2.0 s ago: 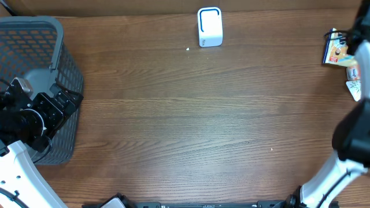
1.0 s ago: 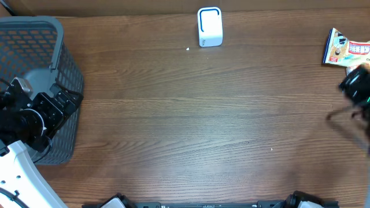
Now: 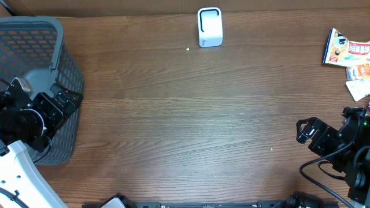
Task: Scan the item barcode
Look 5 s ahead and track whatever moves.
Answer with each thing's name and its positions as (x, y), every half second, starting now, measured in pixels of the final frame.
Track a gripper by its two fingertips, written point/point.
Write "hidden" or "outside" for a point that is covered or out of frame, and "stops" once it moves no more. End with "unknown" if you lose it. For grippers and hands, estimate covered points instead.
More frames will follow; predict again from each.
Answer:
robot's right gripper: (298, 123)/(326, 139) (295, 121)/(324, 133) (276, 118)/(307, 113) (266, 122)/(296, 113) (267, 121)/(297, 113) (271, 119)/(301, 114) (276, 117)/(308, 116) stops

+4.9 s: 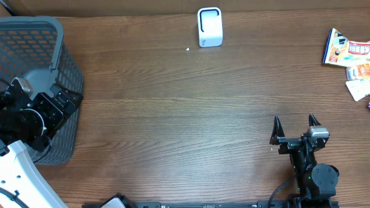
robot's left gripper: (58, 128)/(80, 98) (58, 128)/(80, 98) (58, 96)/(84, 74) (82, 47)/(125, 60) (122, 95)/(158, 119) (127, 111)/(160, 130) (96, 114)/(132, 113) (90, 122)/(123, 115) (95, 124)/(127, 117) (103, 125)/(135, 122) (105, 125)/(136, 122)

